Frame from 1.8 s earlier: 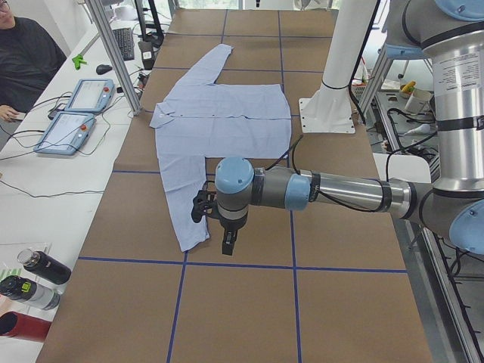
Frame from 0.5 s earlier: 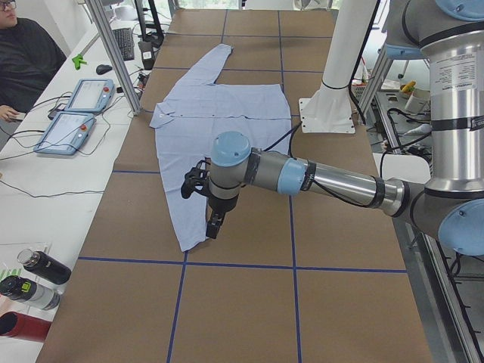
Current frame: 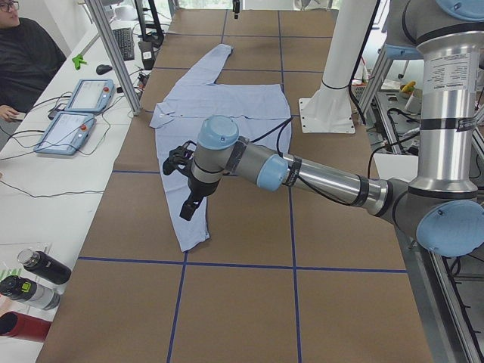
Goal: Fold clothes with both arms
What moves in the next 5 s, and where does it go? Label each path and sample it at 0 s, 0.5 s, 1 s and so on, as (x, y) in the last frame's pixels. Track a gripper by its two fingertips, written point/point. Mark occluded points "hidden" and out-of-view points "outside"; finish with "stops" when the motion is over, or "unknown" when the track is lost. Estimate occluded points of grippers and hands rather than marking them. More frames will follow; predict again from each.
robot's right gripper: (236, 20)/(235, 13) (233, 35)/(233, 29) (236, 48)/(236, 43) (236, 50)/(236, 47) (233, 48)/(233, 45) stops

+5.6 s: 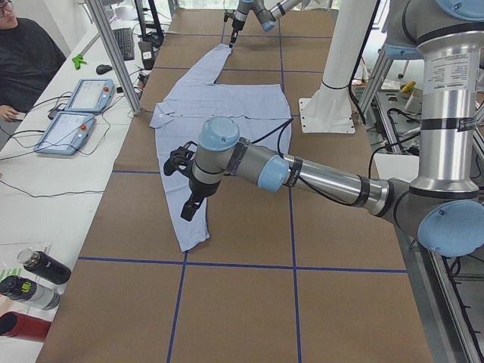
robot's right gripper: (230, 48)/(231, 46) (231, 48)/(231, 46) (231, 49)/(231, 47) (231, 48)/(231, 48) (227, 47)/(227, 47) (209, 52)/(209, 52) (196, 76)/(196, 76) (195, 98)/(195, 98) (203, 114)/(203, 114) (200, 121)/(202, 112) (191, 114)/(194, 102)

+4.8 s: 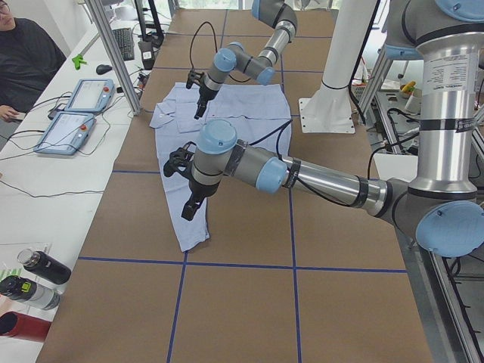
robot's left gripper: (189, 217)/(204, 195) (185, 219)/(201, 197) (177, 235)/(192, 213) (180, 243)/(192, 221) (190, 247)/(199, 225) (199, 244)/(205, 223) (201, 241)/(207, 222) (202, 236)/(205, 224) (204, 232)/(205, 230) (210, 225)/(210, 224) (205, 197)/(205, 197)
robot's right gripper: (196, 118)/(199, 105) (182, 99)/(184, 88) (185, 64)/(185, 56) (206, 37)/(203, 29) (224, 27)/(220, 19) stops

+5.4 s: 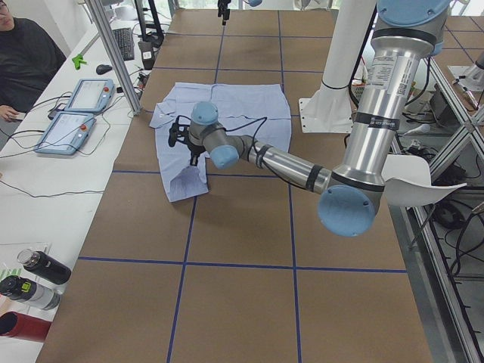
light blue long-sleeved shirt: (215, 130) (217, 127) (218, 124) stops
robot's left gripper: (194, 161)/(194, 161) (197, 122)/(197, 122) (197, 100)/(197, 100) (203, 86)/(203, 86) (211, 87)/(211, 87) (219, 87)/(218, 76) (221, 89)/(221, 76) (231, 101)/(232, 87) (243, 116)/(246, 101) (252, 136)/(255, 120) (265, 149)/(267, 133)
robot's right gripper: (224, 26)/(220, 18) (224, 26)/(220, 18) (223, 26)/(220, 18) (223, 26)/(220, 18) (223, 26)/(220, 18) (224, 27)/(220, 19) (225, 31)/(223, 24) (236, 42)/(236, 36) (254, 58)/(255, 51) (266, 69)/(266, 62) (268, 71)/(268, 63)

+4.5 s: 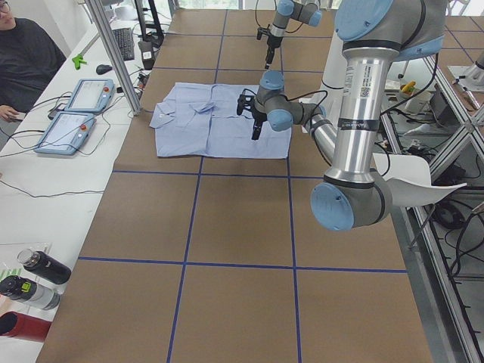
robot's left gripper: (253, 138)/(255, 122) (266, 149)/(268, 133) (276, 152)/(276, 136) (278, 156)/(278, 139) (278, 157)/(278, 142) (278, 156)/(278, 146) (280, 159)/(280, 149) (282, 160)/(282, 152) (283, 159)/(283, 153) (285, 155)/(285, 154) (285, 153)/(285, 152)

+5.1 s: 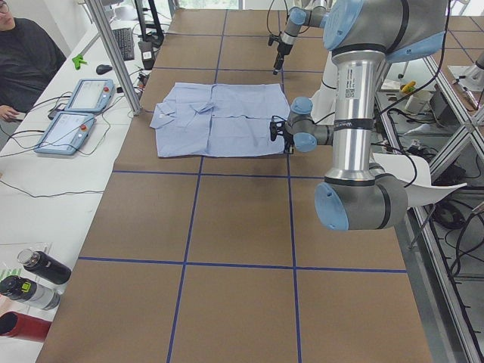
light blue long-sleeved shirt: (221, 120) (221, 120) (221, 120) (221, 119) (221, 119) (223, 118) (231, 115) (239, 112) (239, 113) (234, 116) (230, 118)
robot's left gripper: (285, 152)/(285, 152) (285, 149)/(285, 149) (286, 148)/(286, 148) (286, 148)/(286, 148) (286, 146)/(286, 146) (286, 144)/(286, 144) (293, 126)/(293, 126) (308, 104)/(308, 104) (294, 113)/(294, 113) (256, 114)/(256, 114) (236, 114)/(236, 113)
robot's right gripper: (274, 75)/(275, 69) (278, 79)/(278, 76) (278, 84)/(278, 82) (278, 86)/(278, 84) (278, 87)/(279, 85) (280, 86)/(280, 86) (285, 74)/(285, 74) (294, 48)/(294, 48) (275, 53)/(275, 53) (251, 53)/(251, 53) (231, 56)/(231, 56)

